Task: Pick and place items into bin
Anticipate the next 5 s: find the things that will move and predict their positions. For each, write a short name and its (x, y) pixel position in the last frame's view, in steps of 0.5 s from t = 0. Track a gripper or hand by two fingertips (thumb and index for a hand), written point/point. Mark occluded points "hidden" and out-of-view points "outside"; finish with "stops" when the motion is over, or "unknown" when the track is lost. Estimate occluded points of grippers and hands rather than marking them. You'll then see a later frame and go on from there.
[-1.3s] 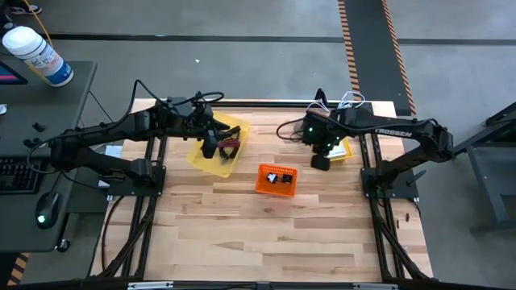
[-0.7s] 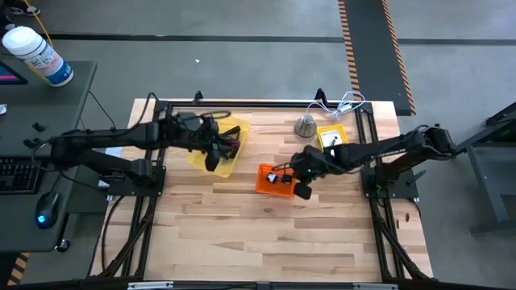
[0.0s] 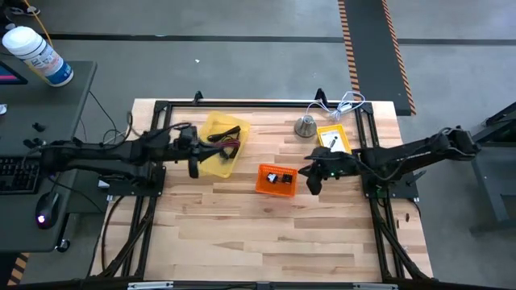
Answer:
robot's left gripper: (223, 149)/(223, 149) (206, 151)/(206, 151) (205, 156)/(205, 156) (206, 159)/(206, 159) (207, 163)/(207, 163) (207, 163)/(207, 163) (207, 163)/(207, 163) (207, 163)/(207, 163) (207, 163)/(207, 163) (207, 164)/(207, 164) (205, 168)/(205, 168)
robot's right gripper: (297, 172)/(297, 172) (297, 171)/(297, 171) (297, 174)/(297, 174) (303, 168)/(303, 168) (308, 166)/(308, 166) (315, 161)/(315, 161) (321, 160)/(321, 160) (323, 173)/(323, 173) stops

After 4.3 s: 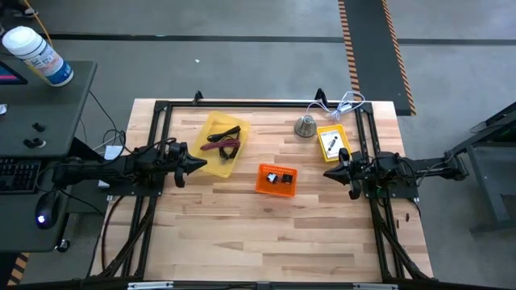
human hand: outside outside outside outside outside outside (1, 226)/(12, 221) (22, 211)/(35, 207) (36, 201)/(50, 198) stops

